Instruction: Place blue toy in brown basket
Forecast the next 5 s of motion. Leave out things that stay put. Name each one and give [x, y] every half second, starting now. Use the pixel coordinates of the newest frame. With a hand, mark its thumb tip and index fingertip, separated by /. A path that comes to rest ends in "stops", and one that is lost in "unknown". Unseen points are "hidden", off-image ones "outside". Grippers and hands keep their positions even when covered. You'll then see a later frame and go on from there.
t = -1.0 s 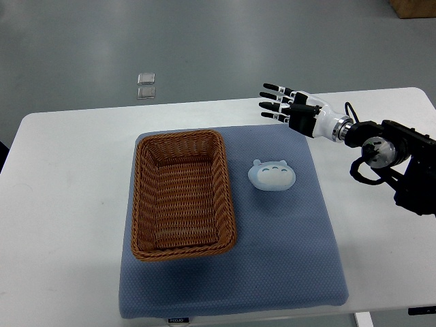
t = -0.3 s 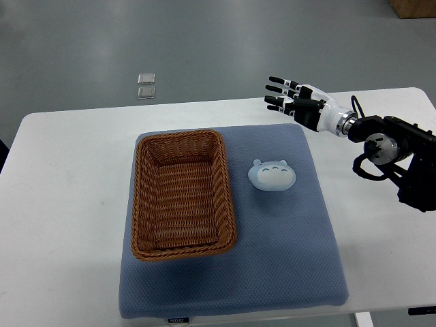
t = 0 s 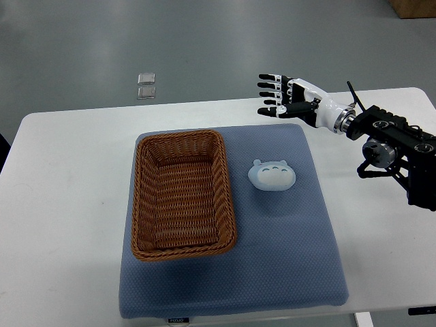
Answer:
blue plush toy: [272, 176] [272, 176] [272, 176] [272, 176] [273, 175] [266, 166] [213, 139] [175, 173] [169, 198] [167, 202] [167, 202]
five-fingered robot hand: [258, 111]/[260, 76] [281, 153]/[257, 112] [291, 179]/[259, 141] [281, 190]/[253, 155] [275, 184]/[257, 165] [264, 166]/[253, 153] [213, 139]/[200, 125] [176, 175]/[162, 157] [180, 188]/[157, 144] [226, 137]/[221, 104] [252, 119]/[256, 99]

